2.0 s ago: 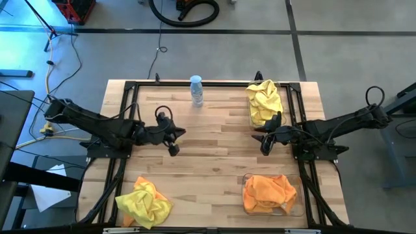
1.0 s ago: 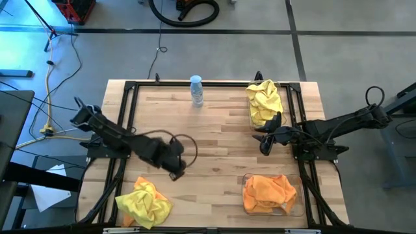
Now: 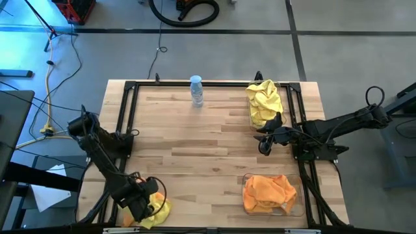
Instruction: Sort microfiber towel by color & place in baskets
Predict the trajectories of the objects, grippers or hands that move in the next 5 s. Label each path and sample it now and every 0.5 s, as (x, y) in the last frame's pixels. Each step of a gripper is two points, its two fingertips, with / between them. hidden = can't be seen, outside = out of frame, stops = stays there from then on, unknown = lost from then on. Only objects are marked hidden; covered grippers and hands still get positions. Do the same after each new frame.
yellow microfiber towel: (144, 205) (146, 204) (155, 190) (191, 144) (209, 134) (201, 129) (204, 126) (238, 112) (263, 101) (266, 103) (265, 105)
robot's left gripper: (144, 194)/(145, 199) (146, 186)/(146, 186) (163, 163)/(163, 163) (191, 127)/(191, 127) (212, 112)/(212, 112) (214, 111)/(214, 111) (208, 112)/(208, 115) (186, 115)/(186, 117) (174, 125)/(174, 127) (174, 126)/(175, 129) (174, 131)/(174, 133)
robot's right gripper: (254, 137)/(256, 131) (254, 137)/(256, 131) (253, 131)/(256, 126) (241, 124)/(244, 116) (216, 124)/(219, 112) (200, 128)/(202, 117) (206, 122)/(206, 122) (235, 112)/(235, 112) (273, 95)/(273, 95) (264, 107)/(264, 107) (262, 112)/(265, 110)

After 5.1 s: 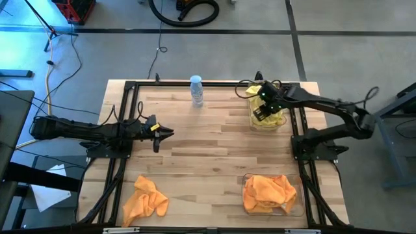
robot's right gripper: (262, 111)/(266, 109) (267, 102)/(273, 98) (267, 101)/(267, 101) (260, 114)/(260, 114) (263, 112)/(265, 111) (267, 100)/(272, 97) (266, 102)/(267, 102) (265, 108)/(266, 108) (269, 105)/(273, 103) (269, 96)/(274, 95) (261, 104)/(265, 102)

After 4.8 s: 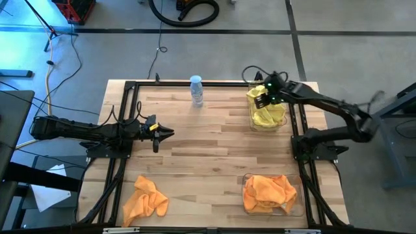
robot's left gripper: (174, 132)/(174, 133) (174, 132)/(174, 133) (174, 132)/(174, 133) (174, 132)/(174, 133) (174, 131)/(174, 133) (174, 131)/(174, 133) (173, 132)/(173, 134) (173, 129)/(173, 131) (174, 134)/(174, 136) (182, 147)/(182, 147) (184, 159)/(184, 159)
robot's right gripper: (262, 98)/(266, 97) (261, 104)/(265, 102) (271, 101)/(276, 100) (265, 115)/(270, 114) (271, 101)/(275, 100) (263, 97)/(268, 95) (263, 102)/(267, 100) (267, 95)/(272, 93) (252, 125)/(254, 121) (247, 143)/(248, 138) (245, 146)/(247, 141)

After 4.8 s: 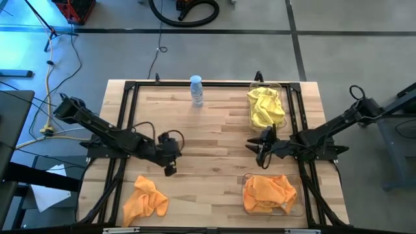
orange microfiber towel: (144, 201) (144, 201) (144, 201) (144, 201) (144, 202) (145, 201) (152, 197) (175, 184) (185, 174) (190, 169) (200, 166)
robot's left gripper: (181, 154)/(181, 154) (178, 157)/(180, 161) (159, 175)/(161, 177) (145, 191)/(147, 192) (146, 192)/(148, 193) (147, 191)/(150, 193) (159, 188)/(159, 188) (182, 174)/(182, 174) (198, 153)/(198, 153) (201, 147)/(201, 147) (196, 146)/(197, 150)
robot's right gripper: (245, 146)/(247, 141) (245, 145)/(247, 141) (245, 145)/(247, 141) (245, 145)/(247, 141) (245, 145)/(247, 141) (245, 145)/(247, 141) (246, 138)/(248, 133) (230, 148)/(231, 141) (200, 155)/(201, 145) (197, 150)/(197, 149) (207, 155)/(207, 155)

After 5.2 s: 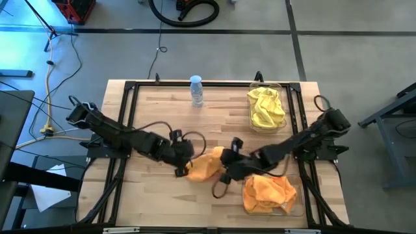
orange microfiber towel: (206, 164) (236, 171) (249, 186) (262, 195) (283, 198) (270, 194) stops
robot's left gripper: (191, 150)/(192, 154) (182, 146)/(182, 151) (179, 141)/(180, 145) (181, 141)/(181, 145) (181, 142)/(181, 145) (181, 142)/(181, 145) (181, 145)/(181, 148) (180, 148)/(180, 152) stops
robot's right gripper: (215, 156)/(215, 156) (239, 164)/(239, 163) (259, 175)/(259, 175) (275, 192)/(275, 192) (313, 186)/(313, 186) (273, 186)/(273, 186) (276, 200)/(276, 200) (274, 202)/(274, 202) (274, 202)/(281, 199) (272, 204)/(284, 199) (267, 200)/(268, 199)

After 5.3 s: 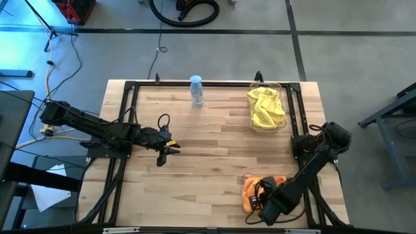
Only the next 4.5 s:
robot's left gripper: (180, 148)/(180, 152) (180, 148)/(180, 152) (180, 148)/(180, 152) (178, 148)/(178, 152) (178, 148)/(178, 152) (178, 148)/(178, 152) (178, 148)/(178, 152) (178, 149)/(178, 152) (179, 144)/(179, 146) (173, 138)/(173, 138)
robot's right gripper: (264, 200)/(266, 200) (268, 199)/(269, 199) (271, 197)/(272, 196) (273, 202)/(282, 199) (266, 190)/(276, 189) (258, 193)/(266, 191) (261, 187)/(270, 184) (258, 181)/(265, 177) (252, 166)/(254, 164) (246, 158)/(246, 158)

